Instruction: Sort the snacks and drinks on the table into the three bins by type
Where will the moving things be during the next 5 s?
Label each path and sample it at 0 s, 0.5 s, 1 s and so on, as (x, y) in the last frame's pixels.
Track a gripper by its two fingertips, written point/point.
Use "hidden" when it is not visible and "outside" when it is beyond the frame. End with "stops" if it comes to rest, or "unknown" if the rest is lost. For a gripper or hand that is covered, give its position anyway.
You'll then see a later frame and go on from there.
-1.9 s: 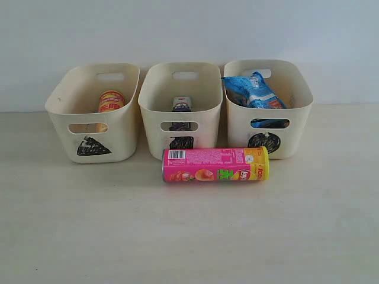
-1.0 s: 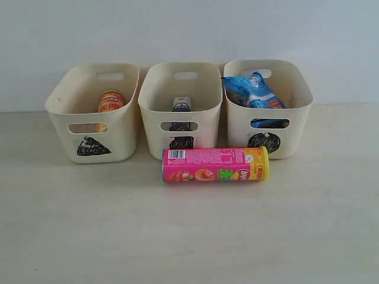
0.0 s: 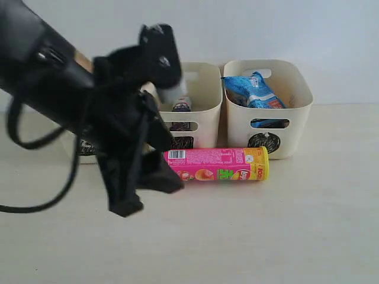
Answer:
pink Lay's chip can: (216, 164) (216, 164) (216, 164) (216, 164) (217, 172) (219, 161) (208, 106) (108, 29) (96, 44) (83, 60) (87, 99)
robot's left gripper: (174, 148)/(178, 186) (208, 150)/(209, 197) (238, 146)/(240, 188) (231, 148)/(232, 187) (231, 153)/(230, 186) (242, 137)/(240, 173) (240, 95)/(260, 138) outside outside (64, 47)/(96, 48) (63, 57)/(107, 58)

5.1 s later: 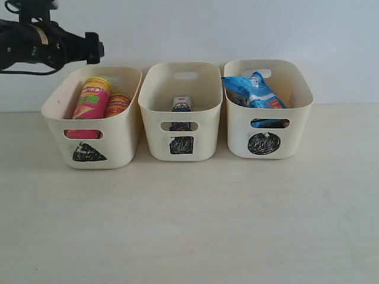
robot's left gripper: (59, 48)/(103, 48) (16, 56)/(18, 56) outside outside outside outside outside outside outside outside outside

